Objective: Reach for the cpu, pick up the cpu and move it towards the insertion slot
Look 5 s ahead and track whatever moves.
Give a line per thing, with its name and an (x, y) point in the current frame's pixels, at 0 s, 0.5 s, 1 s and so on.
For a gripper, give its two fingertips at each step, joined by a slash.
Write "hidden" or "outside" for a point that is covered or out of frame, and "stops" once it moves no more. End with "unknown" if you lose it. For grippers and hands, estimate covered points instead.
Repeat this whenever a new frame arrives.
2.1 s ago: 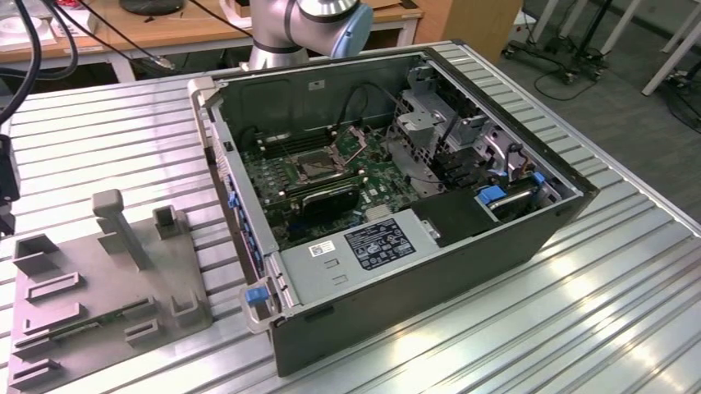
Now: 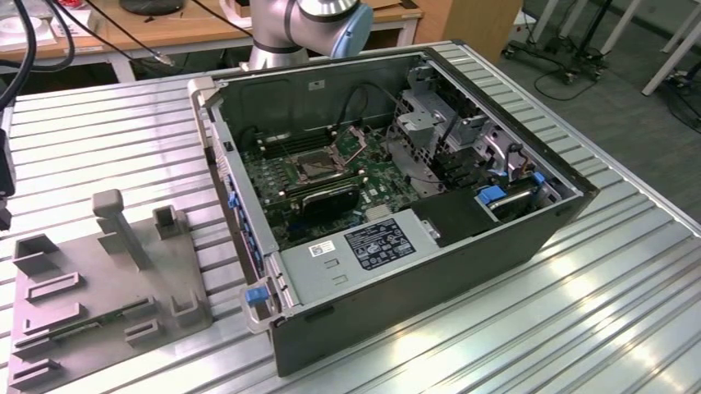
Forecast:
gripper: (6, 223)/outside (5, 222)/outside (4, 221)/outside (4, 221)/outside (11, 219)/outside (19, 217)/outside (18, 215)/outside (15, 211)/outside (16, 210)/outside (24, 208)/outside (33, 206)/outside

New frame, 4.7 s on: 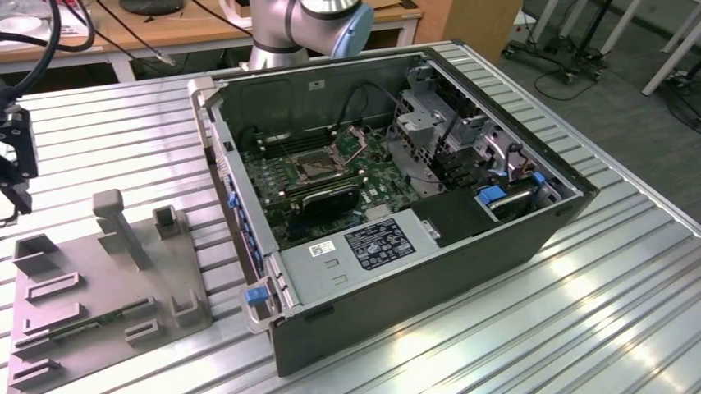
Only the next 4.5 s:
silver square CPU: (0, 209) (3, 206) (11, 204) (15, 202) (18, 201) stops
gripper: (27, 207)/outside (37, 205)/outside (46, 202)/outside (51, 201)/outside (52, 201)/outside (52, 201)/outside (52, 201)/outside (52, 202)/outside (52, 201)/outside (57, 200)/(2, 214)

